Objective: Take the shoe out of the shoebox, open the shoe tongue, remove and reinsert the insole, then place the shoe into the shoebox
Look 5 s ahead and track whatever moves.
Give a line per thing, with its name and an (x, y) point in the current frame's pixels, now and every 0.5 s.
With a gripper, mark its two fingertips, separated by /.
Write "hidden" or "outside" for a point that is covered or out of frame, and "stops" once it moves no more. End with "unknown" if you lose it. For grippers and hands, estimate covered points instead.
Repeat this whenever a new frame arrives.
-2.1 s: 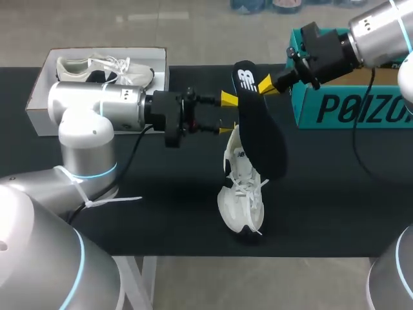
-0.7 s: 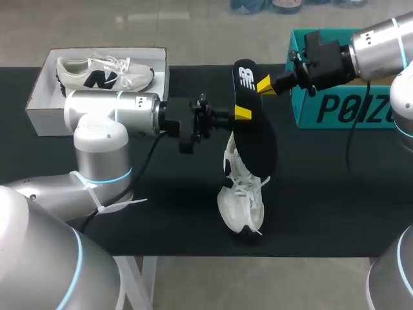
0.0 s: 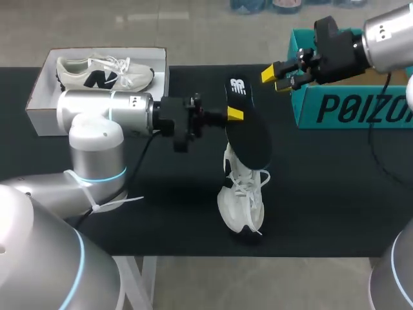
black and blue insole: (247, 124) (244, 123) (244, 123) (244, 123) (244, 123) (243, 120) (240, 113) (237, 105) (235, 94) (230, 79) (228, 91)
robot's left gripper: (244, 118)/(243, 119) (240, 119)/(240, 120) (241, 117)/(240, 118) (241, 117)/(240, 118) (241, 117)/(240, 118) (241, 117)/(240, 118) (239, 109)/(239, 110) (236, 104)/(236, 106) (233, 100)/(234, 101) (229, 87)/(229, 88) (227, 95)/(228, 95)
robot's right gripper: (262, 80)/(273, 87) (288, 66)/(312, 63) (303, 72)/(333, 61) (273, 79)/(306, 68) (271, 79)/(303, 69) stops

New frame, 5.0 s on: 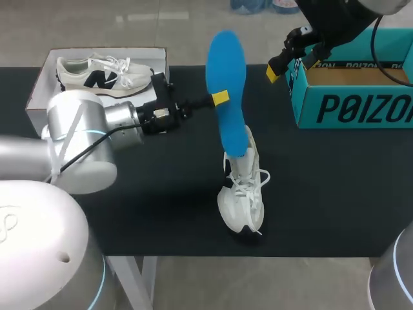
black and blue insole: (228, 91) (224, 103) (227, 102) (229, 101) (229, 101) (229, 101) (229, 101) (224, 108) (219, 107) (219, 106) (220, 100)
robot's left gripper: (227, 95)/(228, 95) (223, 101)/(223, 100) (226, 100)/(225, 99) (228, 100)/(227, 99) (228, 100)/(227, 99) (228, 100)/(227, 99) (227, 100)/(227, 99) (222, 111)/(222, 111) (217, 111)/(217, 111) (218, 111)/(218, 111) (209, 118)/(209, 119)
robot's right gripper: (270, 79)/(302, 68) (270, 79)/(302, 68) (270, 79)/(302, 68) (270, 78)/(301, 67) (263, 84)/(295, 72) stops

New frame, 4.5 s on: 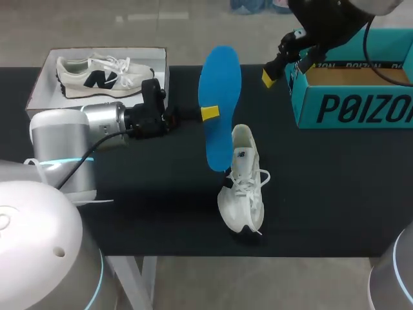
black and blue insole: (219, 106) (220, 100) (220, 95) (220, 89) (221, 83) (222, 110) (221, 105) (222, 103) (226, 95) (223, 112) (226, 123)
robot's left gripper: (218, 111)/(218, 111) (209, 118)/(209, 119) (206, 109)/(206, 111) (215, 97)/(215, 99) (216, 92)/(216, 94) (216, 113)/(216, 115) (215, 107)/(215, 109) (215, 107)/(215, 109) (221, 81)/(221, 83) (218, 99)/(217, 100) (222, 118)/(222, 120)

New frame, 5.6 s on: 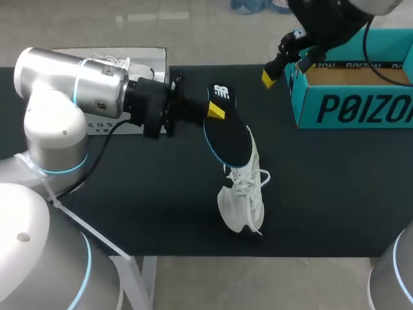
black and blue insole: (227, 127) (228, 134) (226, 133) (224, 118) (223, 108) (224, 106) stops
robot's left gripper: (223, 118)/(223, 119) (226, 128)/(225, 129) (225, 127)/(224, 127) (220, 116)/(220, 116) (223, 102)/(223, 103) stops
robot's right gripper: (266, 84)/(298, 72) (266, 84)/(298, 72) (266, 84)/(298, 72) (266, 84)/(298, 72) (266, 84)/(298, 72) (266, 84)/(298, 72) (269, 84)/(300, 73) (293, 95)/(315, 93) (279, 108)/(294, 108) (247, 113)/(258, 110) (228, 114)/(238, 114)

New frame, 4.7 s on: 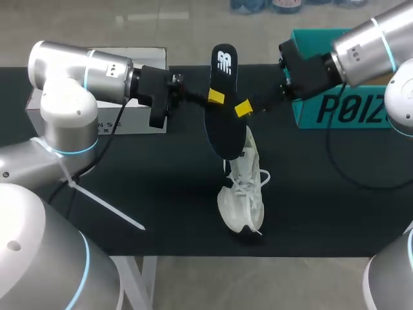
black and blue insole: (225, 105) (225, 105) (225, 105) (225, 105) (225, 105) (224, 105) (224, 106) (223, 102) (233, 100) stops
robot's left gripper: (223, 101)/(223, 102) (223, 101)/(223, 102) (223, 101)/(223, 102) (223, 101)/(223, 102) (223, 101)/(223, 102) (223, 101)/(223, 102) (223, 101)/(222, 102) (205, 112)/(196, 128) (174, 114)/(157, 140) stops
robot's right gripper: (238, 113)/(248, 112) (225, 113)/(235, 114) (228, 113)/(234, 114) (225, 112)/(230, 113) (226, 109)/(230, 110) (229, 111)/(231, 111) (229, 112)/(229, 112) (228, 109)/(228, 109) (238, 109)/(239, 109) stops

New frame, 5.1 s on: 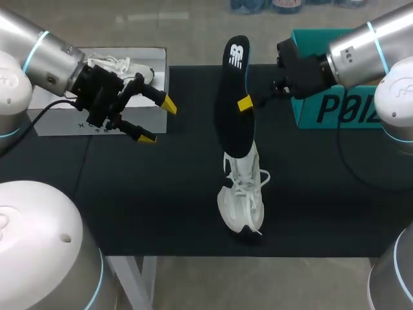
black and blue insole: (235, 99) (237, 100) (237, 88) (245, 86) (246, 102) (246, 118) (241, 137) (240, 142) (241, 143) (241, 144) (241, 148)
robot's right gripper: (239, 108)/(240, 108) (241, 108)/(242, 108) (241, 95)/(242, 95) (249, 93)/(249, 94) (252, 109)/(253, 109) (250, 122)/(251, 122) (244, 143)/(245, 143) (246, 156)/(246, 156) (238, 143)/(248, 139) (240, 136)/(246, 134) (244, 139)/(244, 139)

